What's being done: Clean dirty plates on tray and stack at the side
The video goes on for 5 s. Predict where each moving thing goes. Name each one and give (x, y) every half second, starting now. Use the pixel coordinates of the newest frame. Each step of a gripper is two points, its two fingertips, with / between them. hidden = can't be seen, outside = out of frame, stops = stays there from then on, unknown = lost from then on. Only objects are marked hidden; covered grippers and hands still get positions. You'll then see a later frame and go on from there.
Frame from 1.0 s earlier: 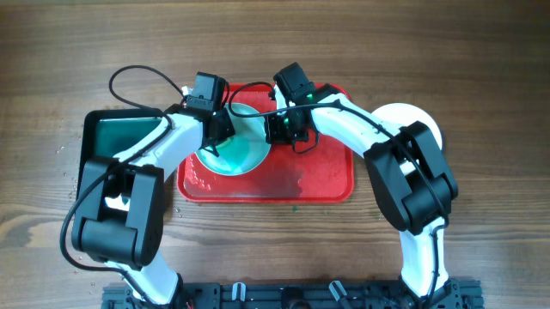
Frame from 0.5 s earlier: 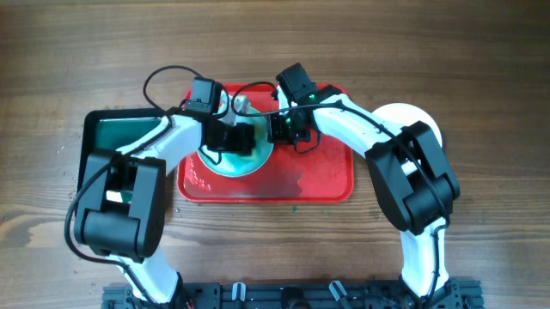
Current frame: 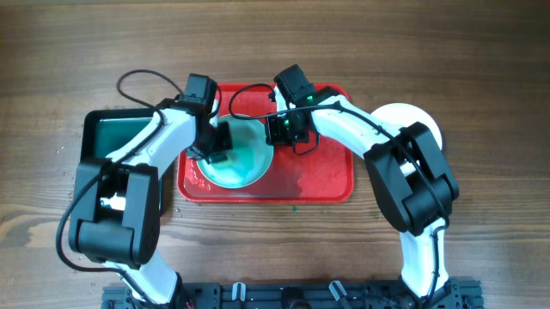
light teal plate: (235, 151) (250, 144) (264, 138) (294, 112) (304, 106) (309, 118) (397, 122) (401, 138) stops
green sponge: (217, 151) (203, 135) (189, 120) (189, 115) (189, 115) (189, 114) (190, 112) (189, 113) (168, 133) (141, 158) (130, 168)
robot's left gripper: (223, 153)/(223, 153) (231, 134)/(231, 134) (184, 112)/(185, 112) (185, 106)/(185, 106) (185, 106)/(185, 106) (186, 106)/(186, 106) (186, 103)/(186, 103) (186, 103)/(186, 103) (141, 130)/(141, 130) (110, 180)/(128, 164) (68, 135)/(104, 99)
robot's right gripper: (268, 141)/(269, 141) (271, 138)/(271, 138) (288, 141)/(288, 141) (327, 106)/(327, 106) (325, 100)/(325, 100) (331, 126)/(332, 126) (433, 139)/(433, 140) (429, 160)/(436, 165) (399, 116)/(424, 129) (380, 114)/(405, 124) (395, 94)/(425, 101)

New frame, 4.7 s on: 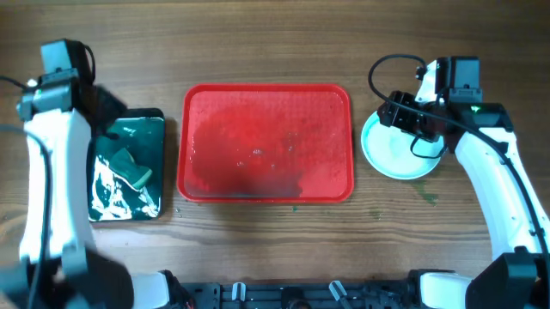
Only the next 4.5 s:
robot's left gripper: (81, 141)/(110, 113) (68, 136)/(104, 99) (68, 136)/(104, 99) (68, 136)/(104, 100) (68, 136)/(104, 100) (82, 132)/(118, 99) (132, 171)/(175, 159) (136, 169)/(180, 159) stops
robot's right gripper: (380, 110)/(406, 120) (406, 109)/(455, 118) (429, 125)/(493, 116) (369, 169)/(413, 154) stops

